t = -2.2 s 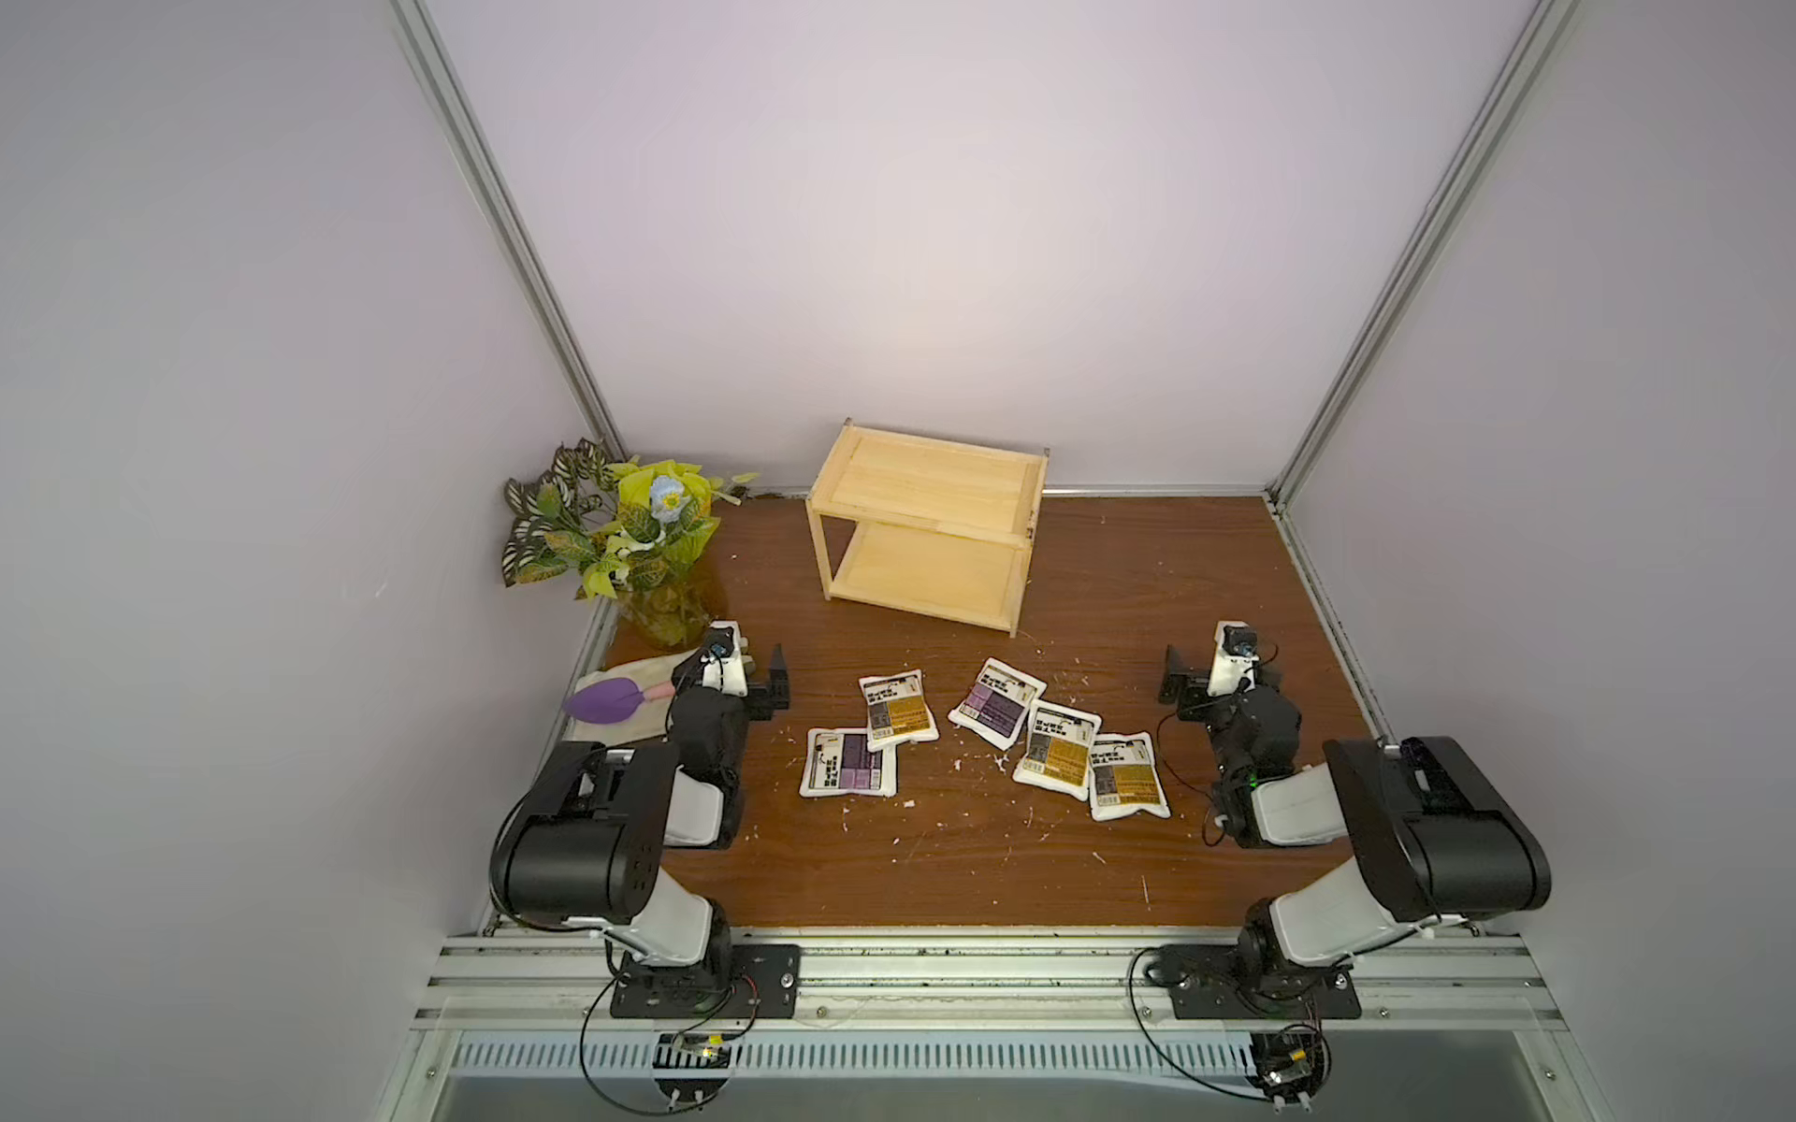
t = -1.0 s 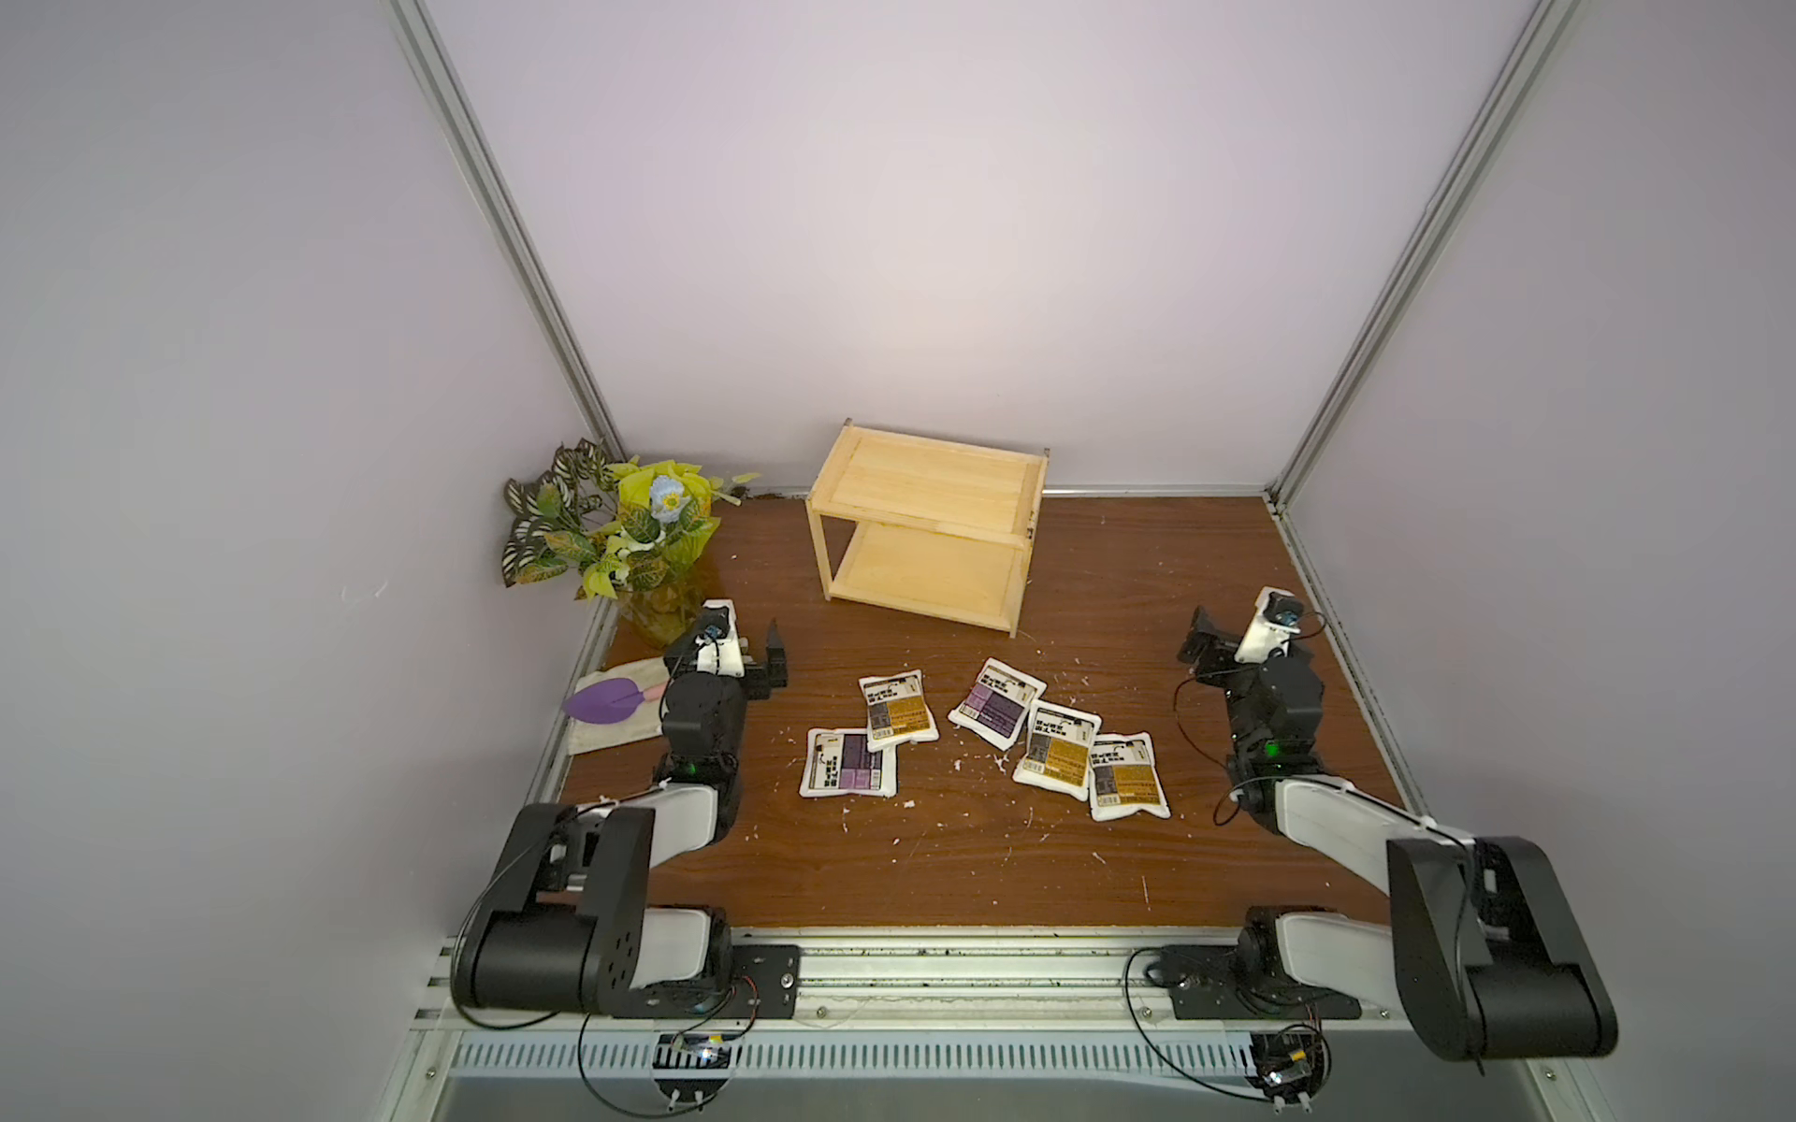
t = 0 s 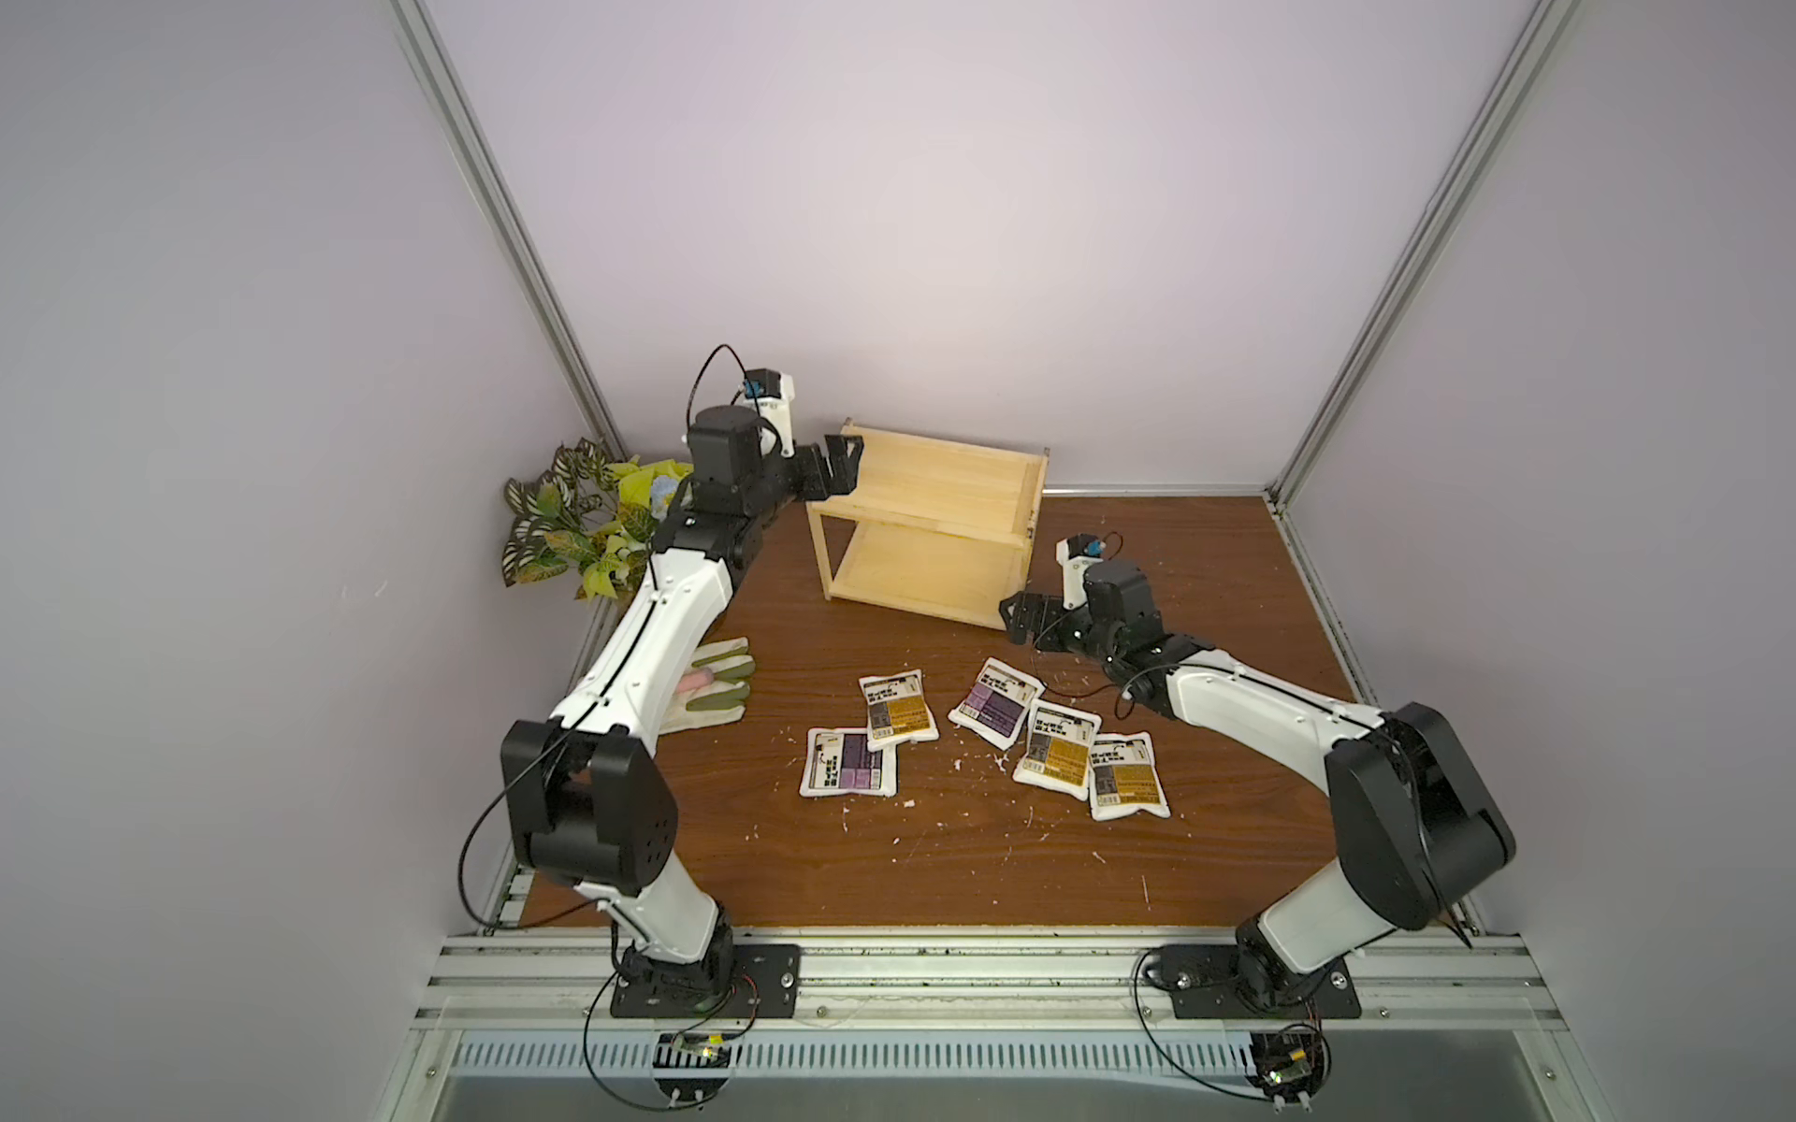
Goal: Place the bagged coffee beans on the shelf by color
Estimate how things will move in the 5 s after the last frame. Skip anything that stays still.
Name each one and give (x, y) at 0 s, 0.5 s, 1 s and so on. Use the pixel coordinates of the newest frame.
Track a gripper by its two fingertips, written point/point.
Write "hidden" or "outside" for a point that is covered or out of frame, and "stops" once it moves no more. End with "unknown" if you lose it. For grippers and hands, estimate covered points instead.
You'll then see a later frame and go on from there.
wooden two-tier shelf: (926, 525) (946, 529) (969, 534) stops
robot's left gripper: (797, 444)/(860, 441) (817, 452)/(864, 438) (867, 509)/(913, 501) (854, 519)/(904, 511) (807, 502)/(868, 494) (878, 627)/(943, 633) (927, 673)/(991, 682) (960, 685)/(1021, 697) (974, 701)/(1034, 716) (982, 708)/(1040, 721) (984, 714)/(1042, 726)
robot's right gripper: (1000, 600)/(1054, 603) (1005, 576)/(1060, 587) (1031, 571)/(1087, 587) (1056, 580)/(1113, 597) (1063, 639)/(1116, 649) (1112, 681)/(1156, 706) (1132, 735)/(1163, 776) (1131, 758)/(1166, 809) (1133, 758)/(1171, 806) (1123, 750)/(1147, 787) (1134, 765)/(1145, 785)

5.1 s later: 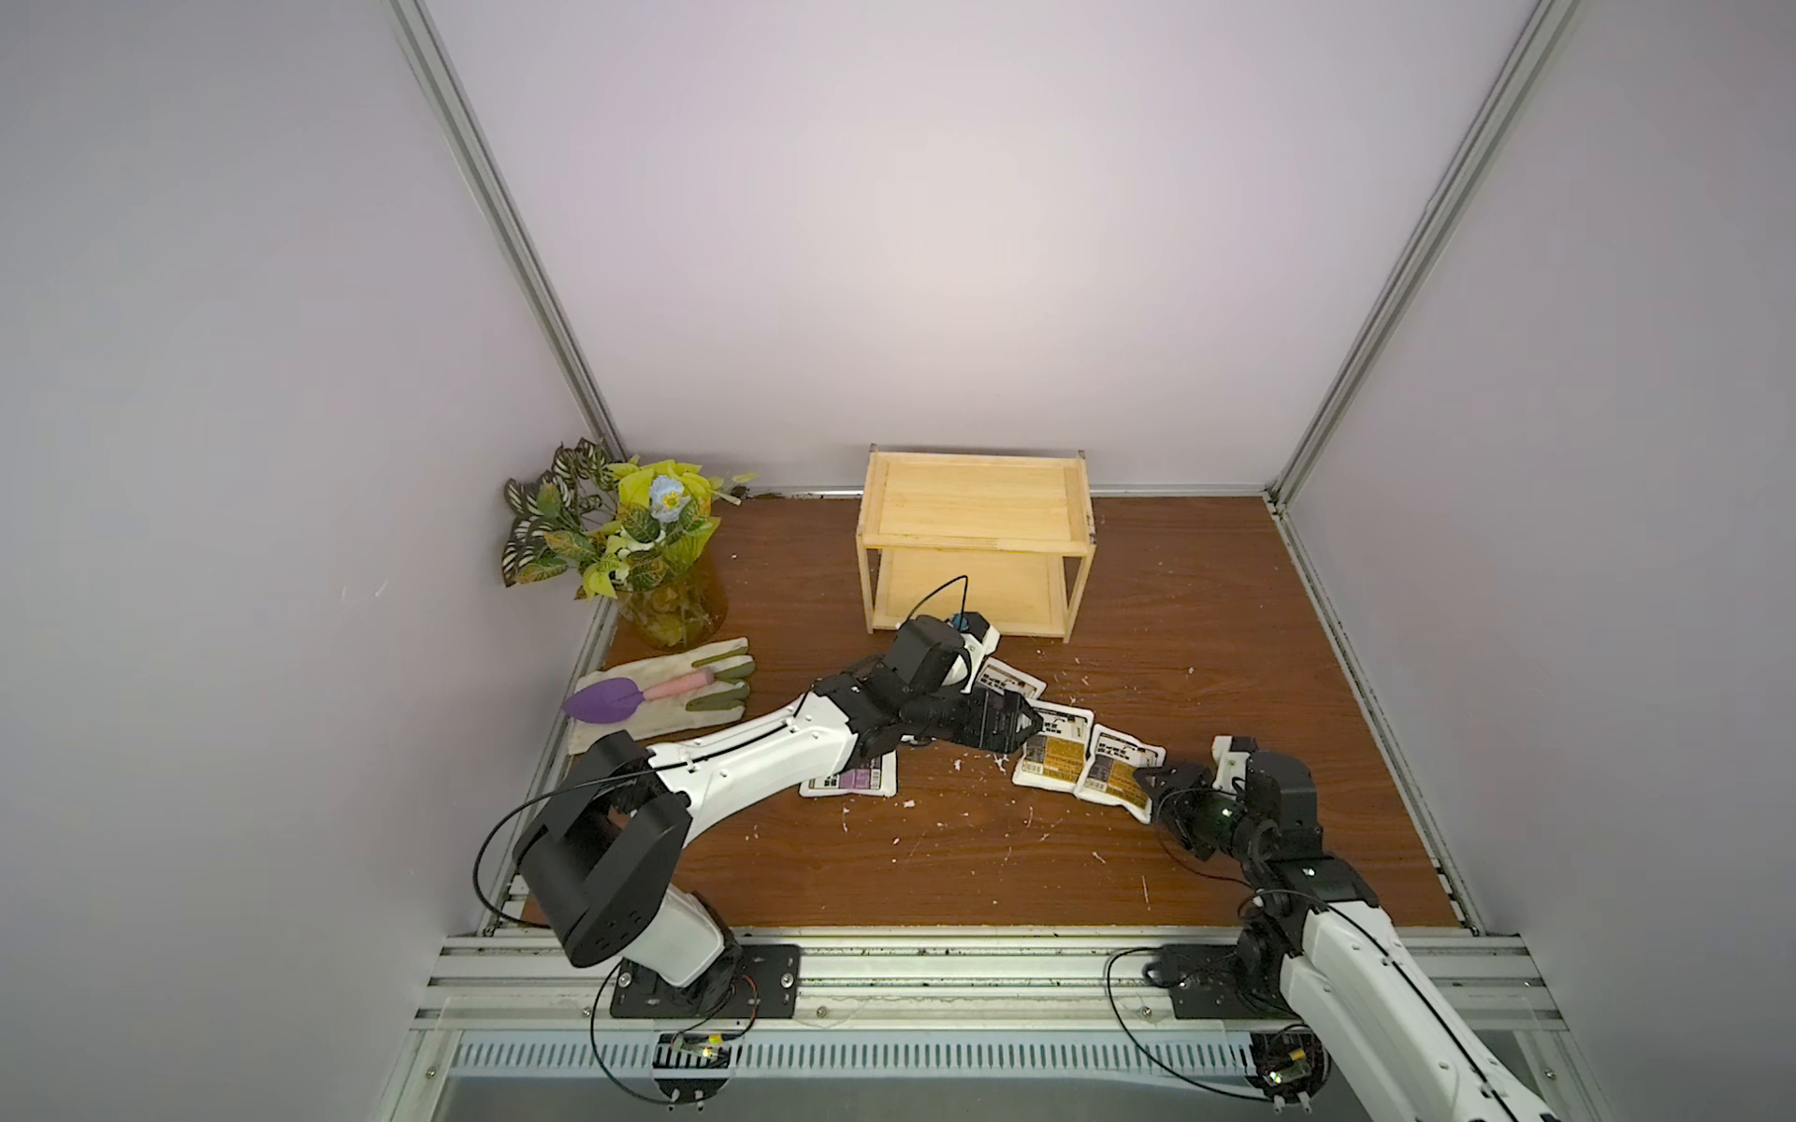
yellow coffee bag: (1120, 771) (1123, 764) (1128, 735) (1107, 671) (1042, 598) (986, 531) (941, 501) (910, 490) stops
robot's left gripper: (985, 714)/(1042, 726) (987, 710)/(1044, 722) (999, 684)/(1056, 689) (968, 634)/(1022, 628) (882, 548)/(931, 527) (822, 522)/(872, 494) stops
robot's right gripper: (1136, 767)/(1145, 784) (1144, 775)/(1144, 776) (1155, 735)/(1155, 735) (1147, 671)/(1147, 671) (1075, 604)/(1075, 604) (1011, 533)/(1011, 533) (960, 493)/(960, 494) (931, 488)/(931, 488) (925, 483)/(925, 483) (917, 480)/(921, 485) (906, 470)/(927, 492)

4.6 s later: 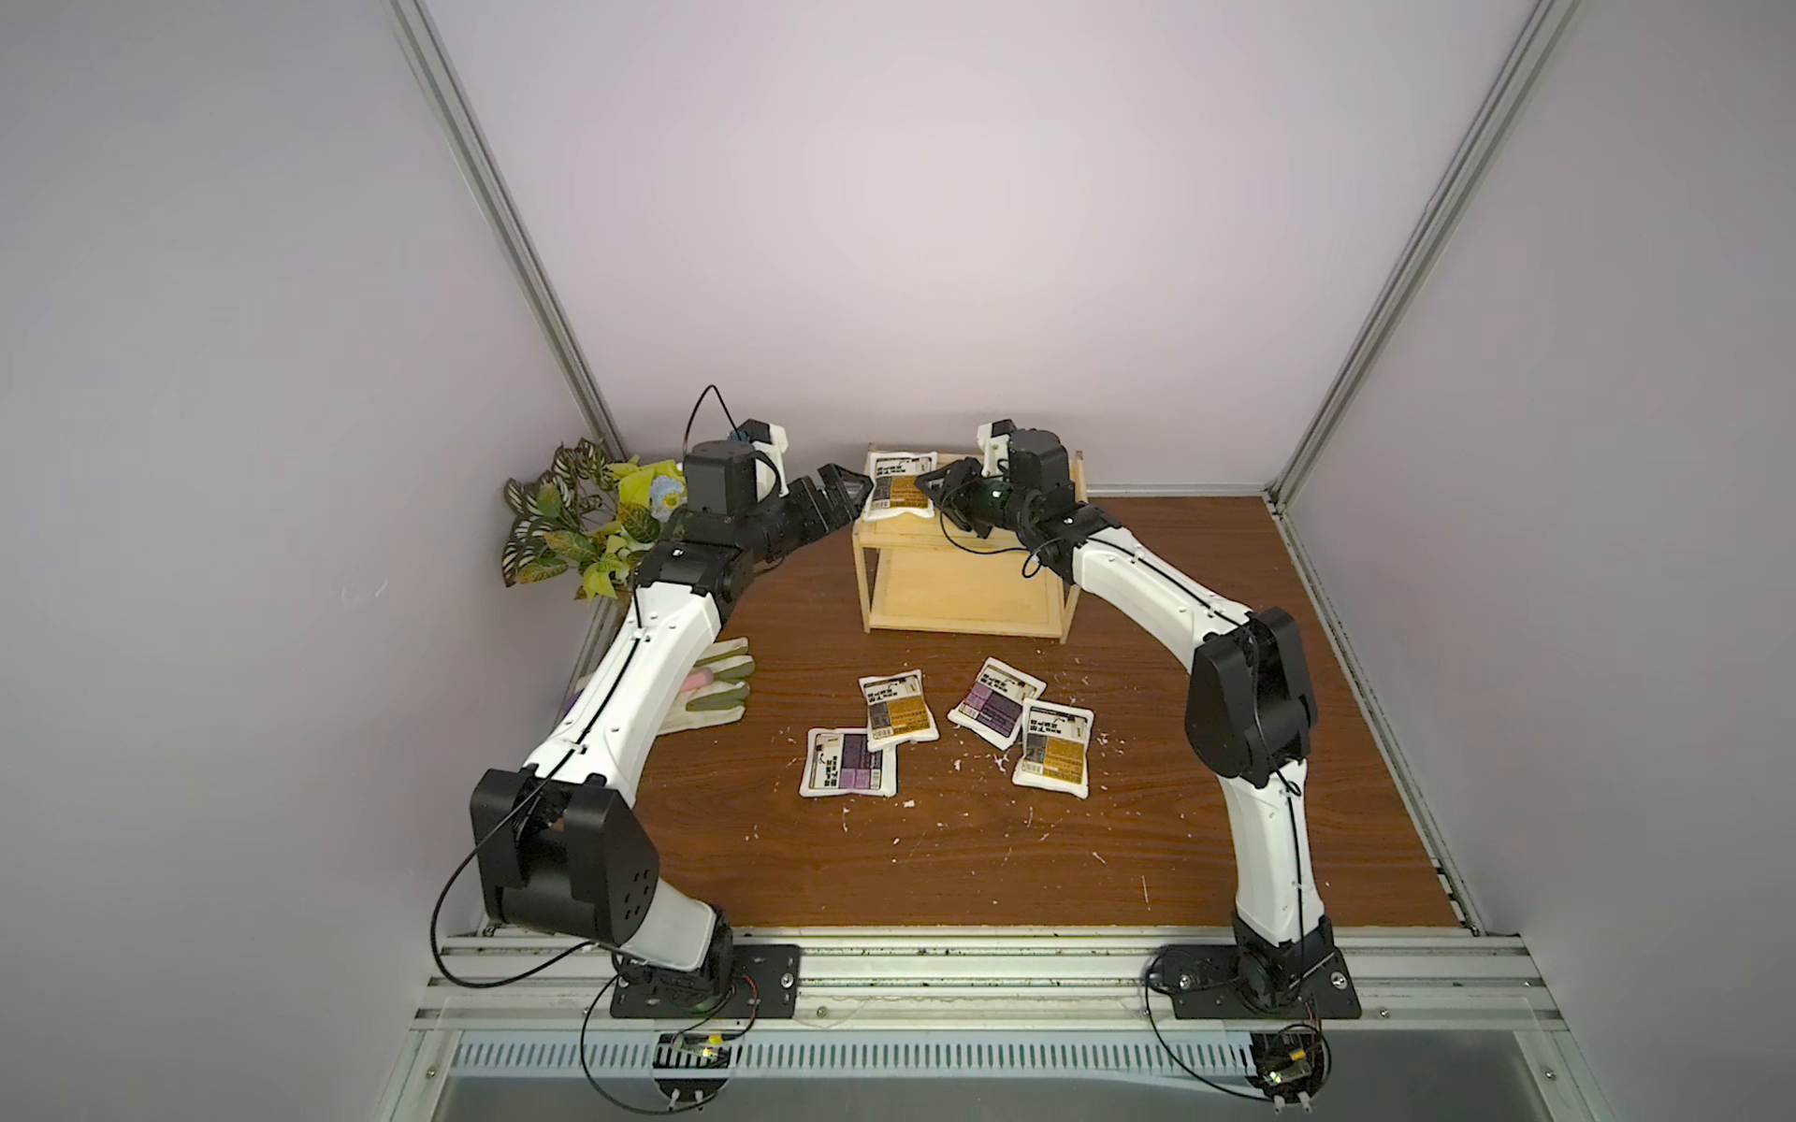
robot's left gripper: (819, 510)/(868, 482) (818, 510)/(868, 482) (818, 509)/(868, 483) (848, 554)/(905, 538) (906, 653)/(967, 655) (926, 692)/(986, 697) (944, 703)/(1001, 708) (956, 712)/(1012, 718) (960, 720)/(1016, 727) (961, 721)/(1017, 729) (966, 693)/(1024, 700)
robot's right gripper: (914, 478)/(923, 487) (906, 471)/(930, 493) (925, 488)/(952, 510) (967, 528)/(995, 541) (1061, 683)/(1089, 698) (1090, 747)/(1117, 767) (1080, 743)/(1100, 759) (1070, 741)/(1085, 754) (1071, 743)/(1081, 752) (1080, 749)/(1080, 750) (1090, 740)/(1091, 740)

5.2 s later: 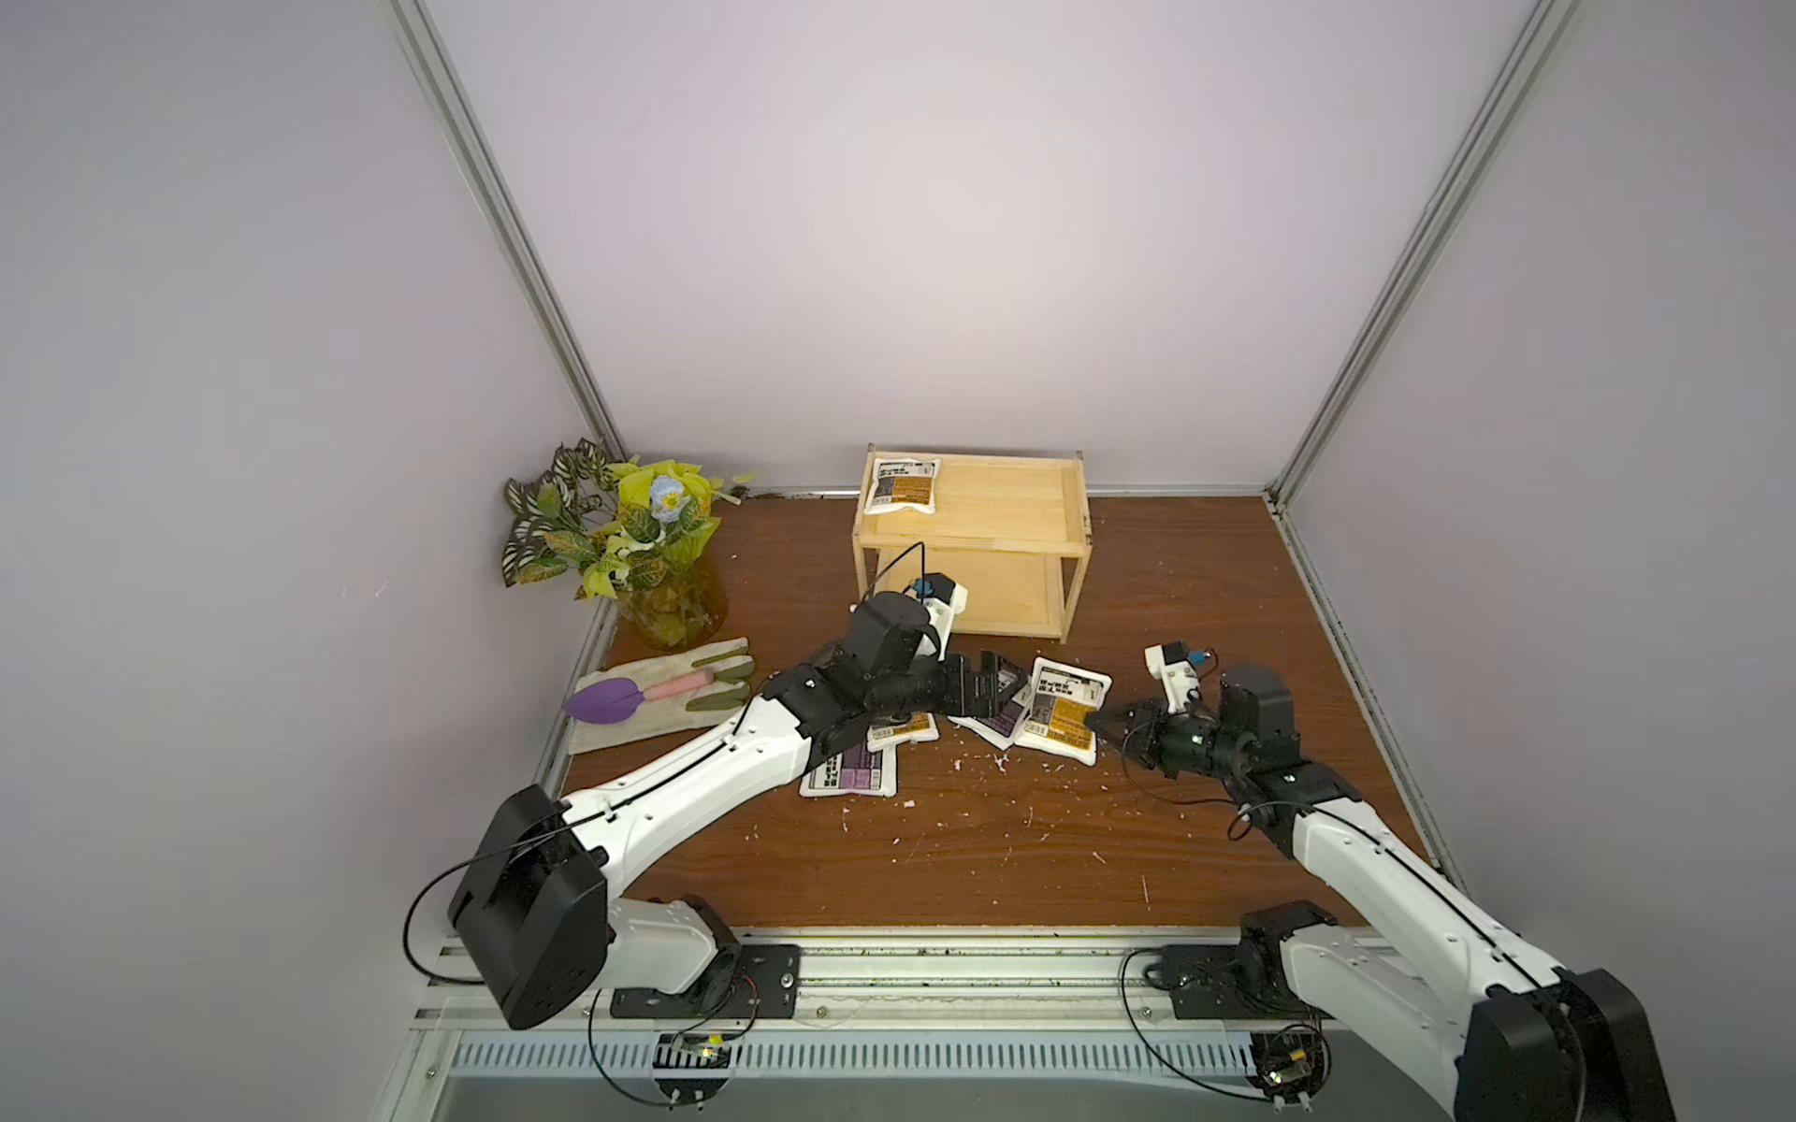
yellow coffee bag: (1061, 710) (1047, 631) (1015, 544) (992, 495) (982, 494) (975, 489) stops
robot's left gripper: (964, 670)/(1023, 675) (899, 568)/(960, 567) (856, 527)/(911, 514) (861, 523)/(915, 511) (860, 528)/(914, 516) (858, 529)/(912, 518) (858, 530)/(912, 518) (858, 535)/(911, 523) (857, 536)/(911, 525) (856, 536)/(911, 525) (844, 561)/(900, 551)
robot's right gripper: (1086, 716)/(1086, 717) (1073, 645)/(1073, 645) (1042, 554)/(1042, 554) (1015, 495)/(1015, 495) (997, 485)/(998, 485) (983, 475)/(1001, 485) (982, 473)/(1002, 484) (979, 457)/(999, 470) (975, 454)/(995, 467) (979, 461)/(1000, 473) (992, 474)/(1013, 483)

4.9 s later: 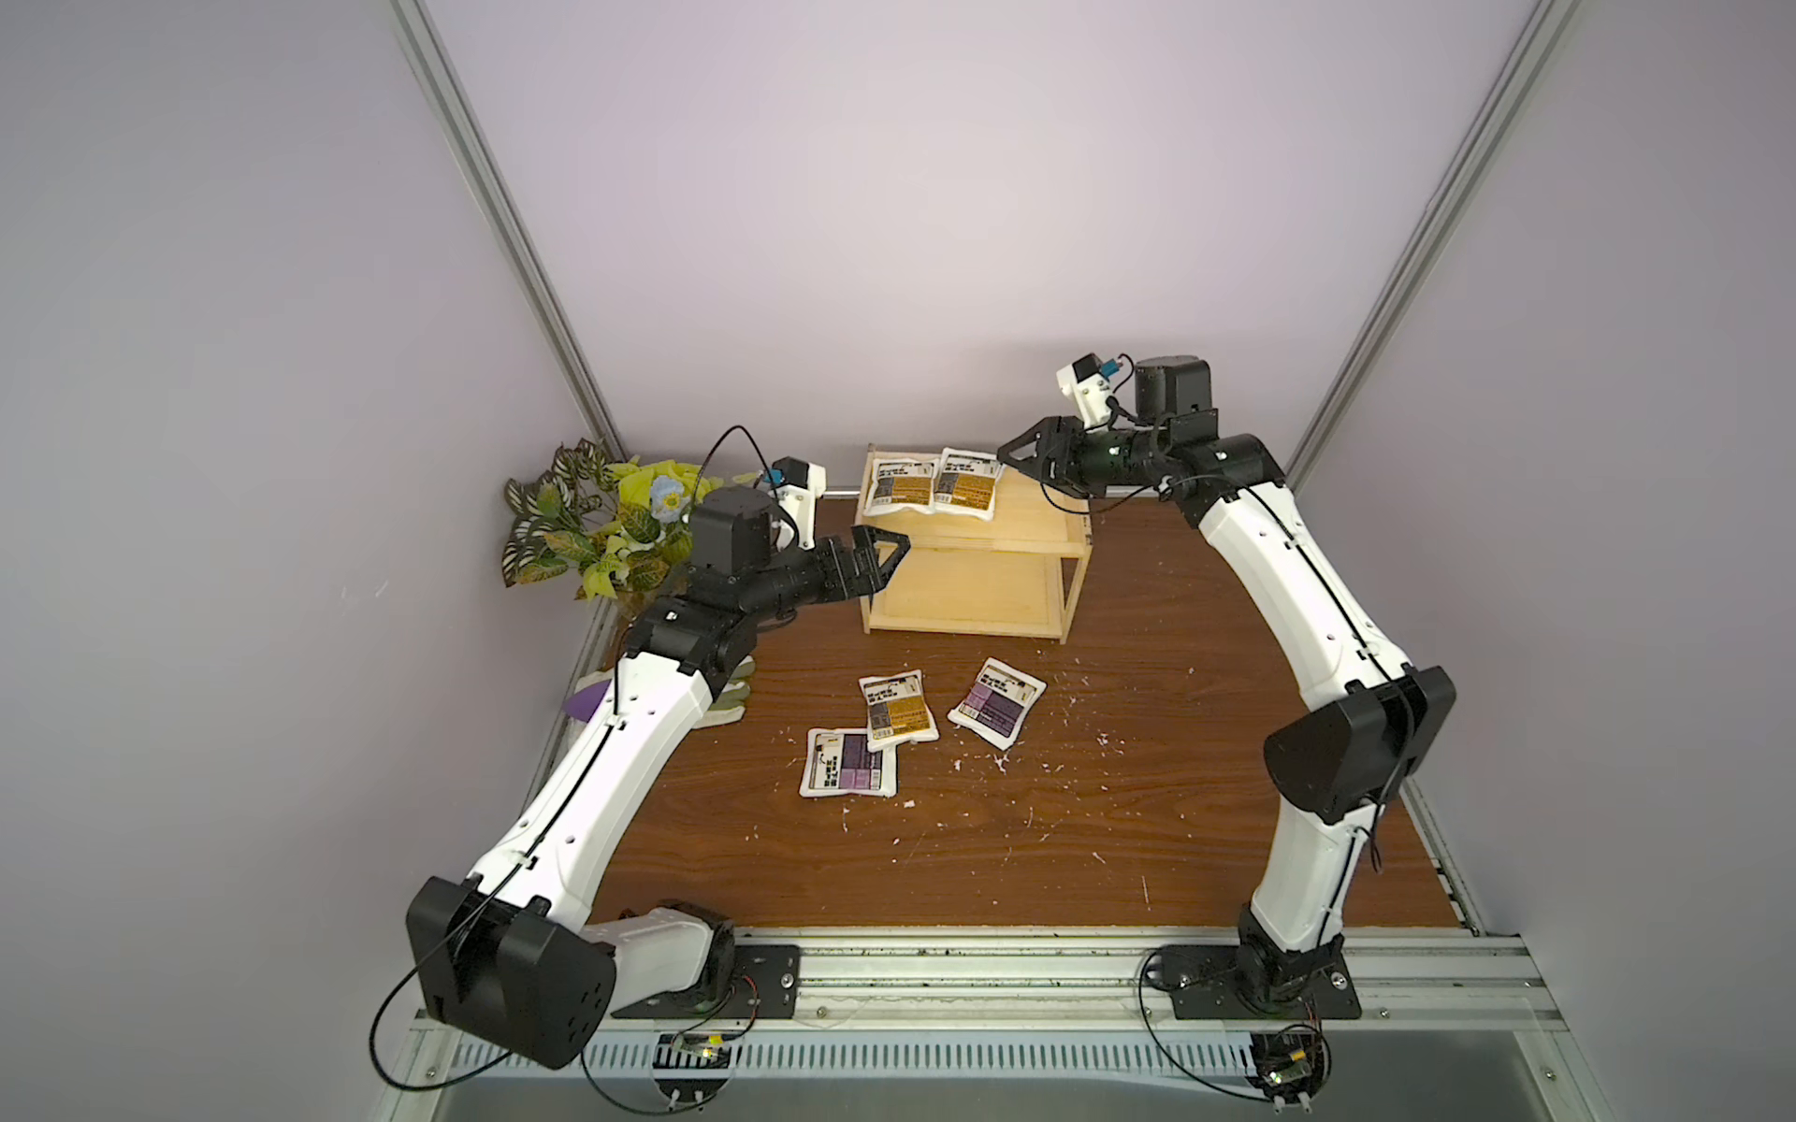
yellow coffee bag: (898, 710) (898, 710) (898, 710) (898, 710) (898, 710) (893, 710) (888, 712) (892, 708) (909, 701) (966, 626) (1020, 550)
robot's left gripper: (850, 551)/(905, 541) (823, 626)/(882, 616) (814, 704)/(871, 689) (826, 718)/(881, 704) (839, 719)/(893, 705) (848, 720)/(900, 707) (848, 721)/(900, 708) (845, 688)/(900, 678) (836, 658)/(895, 649) (849, 589)/(908, 583) (894, 563)/(947, 554)
robot's right gripper: (994, 453)/(1015, 463) (990, 624)/(1012, 628) (938, 713)/(962, 715) (918, 694)/(942, 698) (911, 699)/(936, 703) (904, 710)/(920, 718) (907, 718)/(908, 719) (913, 716)/(913, 716) (932, 711)/(932, 711) (985, 652)/(985, 652) (1048, 559)/(1048, 559)

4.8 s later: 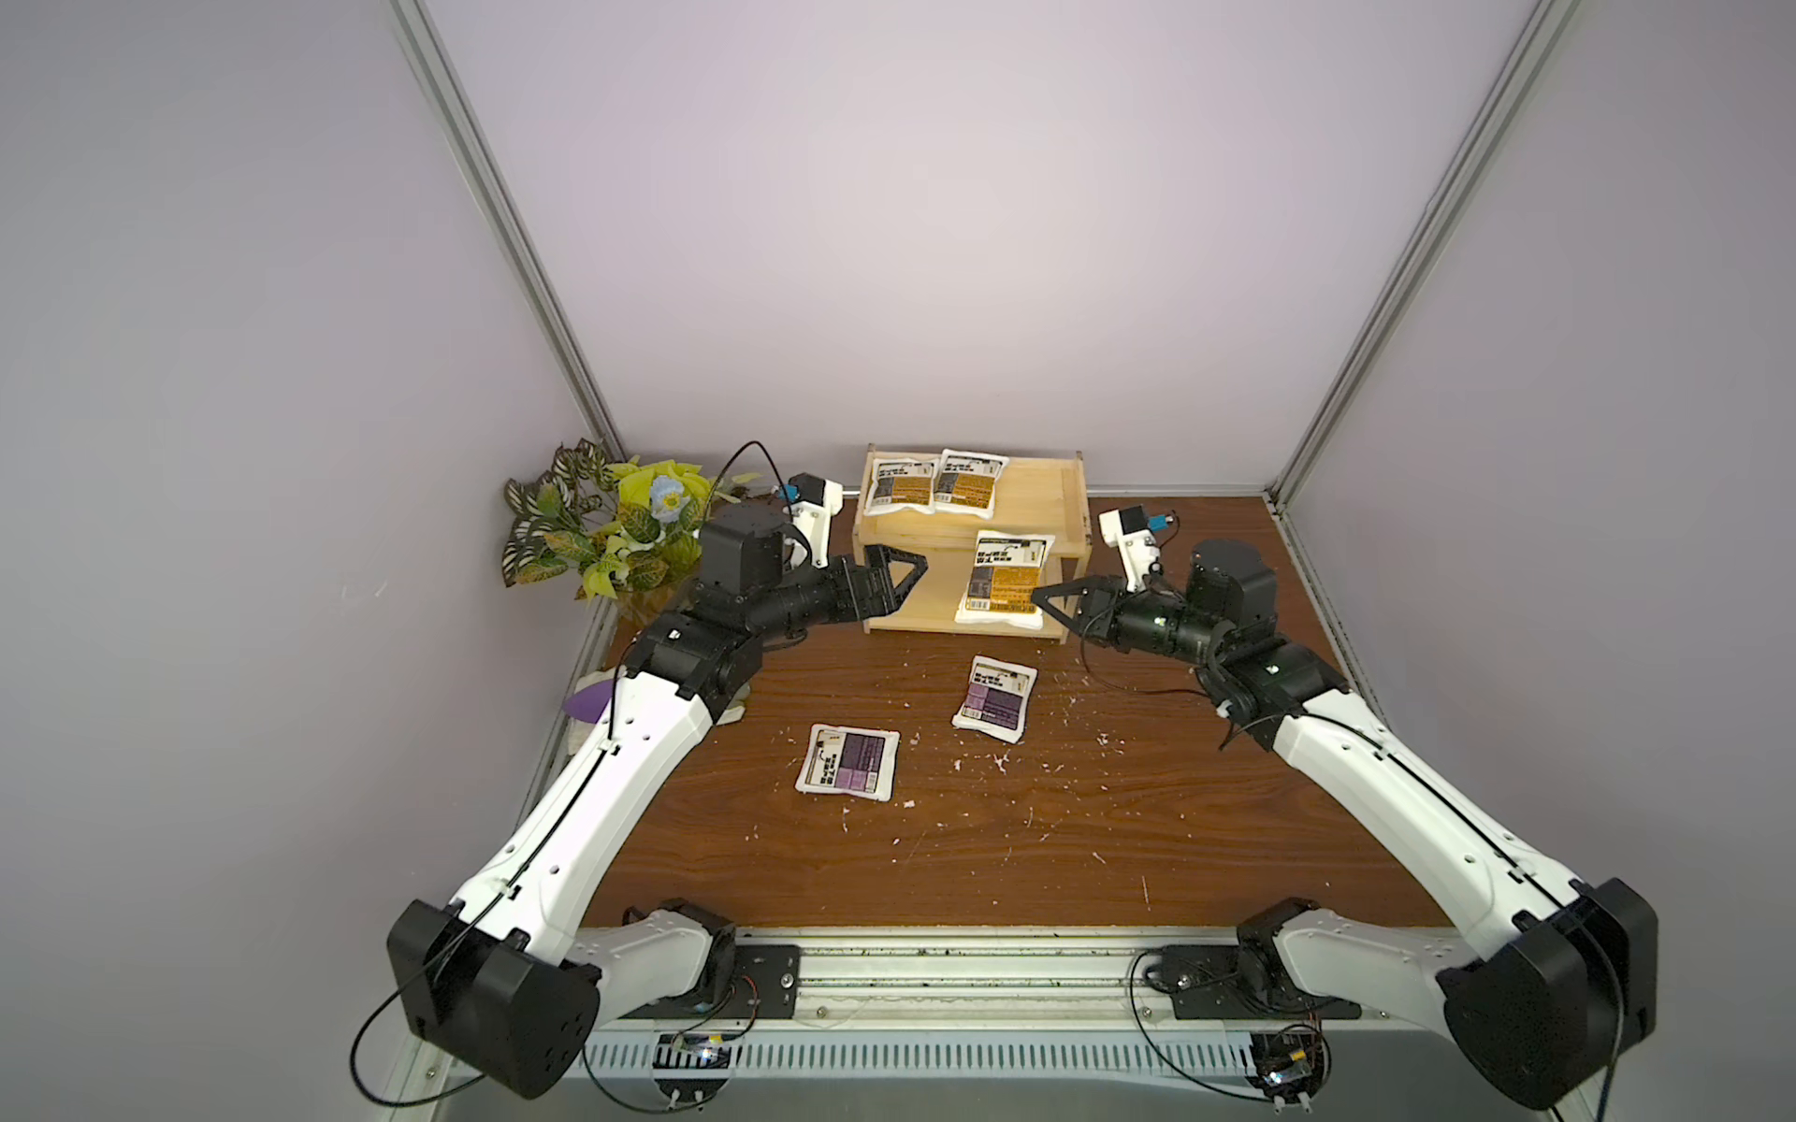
yellow coffee bag: (1007, 578) (1039, 508) (1050, 483) stops
robot's left gripper: (870, 572)/(925, 564) (925, 542)/(978, 533) (932, 524)/(985, 514) (930, 523)/(985, 514) (929, 530)/(983, 521) (929, 530)/(982, 521) (928, 531)/(982, 522) (909, 550)/(965, 545) (877, 626)/(935, 622) (885, 689)/(944, 691) (884, 686)/(943, 690)
robot's right gripper: (1030, 598)/(1031, 598) (1068, 511)/(1069, 511) (1071, 486)/(1071, 486) (1063, 492)/(1063, 493) (1054, 477)/(1065, 482) (1052, 470)/(1071, 479) (1053, 473)/(1074, 482) (1065, 482)/(1086, 490) (1048, 611)/(1072, 620) (1061, 683)/(1087, 698) (1042, 679)/(1067, 697)

